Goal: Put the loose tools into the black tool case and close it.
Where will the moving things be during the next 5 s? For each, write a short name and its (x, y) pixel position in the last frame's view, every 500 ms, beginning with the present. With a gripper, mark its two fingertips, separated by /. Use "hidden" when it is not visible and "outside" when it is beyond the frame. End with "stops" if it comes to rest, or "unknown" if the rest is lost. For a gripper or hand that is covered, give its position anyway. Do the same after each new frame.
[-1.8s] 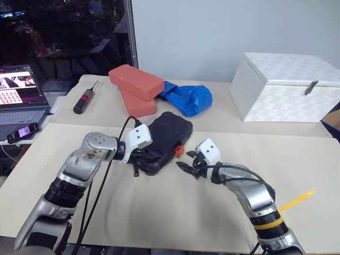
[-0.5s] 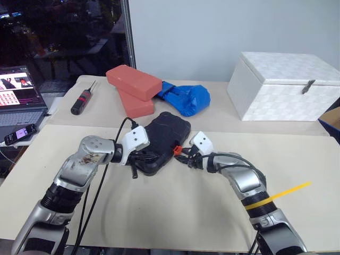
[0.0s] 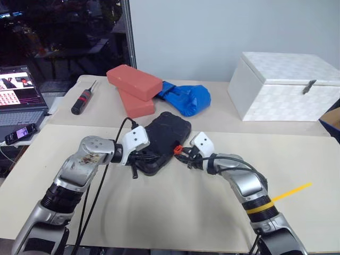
right gripper: (174, 155)/(180, 149) (173, 156)/(181, 145) (177, 159)/(184, 150) (175, 150)/(176, 148) (175, 148)/(177, 146) (175, 147)/(176, 145) (174, 146)/(176, 143) (172, 145)/(174, 142) (171, 147)/(173, 145) stops

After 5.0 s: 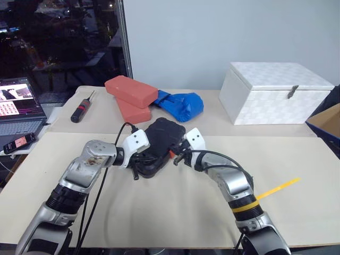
left gripper: (157, 160)/(157, 158) (155, 159)/(155, 157) (164, 158)/(164, 156) (161, 156)/(161, 155) (161, 156)/(160, 155) (161, 156)/(160, 155) (161, 157)/(160, 155) stops
right gripper: (169, 148)/(171, 146) (166, 147)/(168, 145) (172, 145)/(177, 141) (188, 159)/(195, 153) (187, 160)/(190, 157) (178, 158)/(180, 156) (185, 159)/(186, 158) (176, 153)/(178, 152) (173, 152)/(175, 150) (170, 148)/(172, 146) (167, 146)/(169, 144)

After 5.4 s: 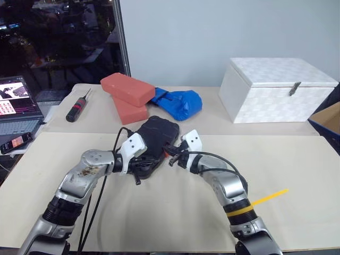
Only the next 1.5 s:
black tool case with orange latch: (148, 146) (142, 146) (140, 140) (146, 142)
left gripper: (159, 161)/(159, 160) (158, 167)/(158, 166) (162, 167)/(161, 165) (141, 190)/(131, 171)
right gripper: (163, 147)/(164, 145) (157, 148)/(158, 146) (162, 147)/(164, 145) (207, 180)/(220, 160)

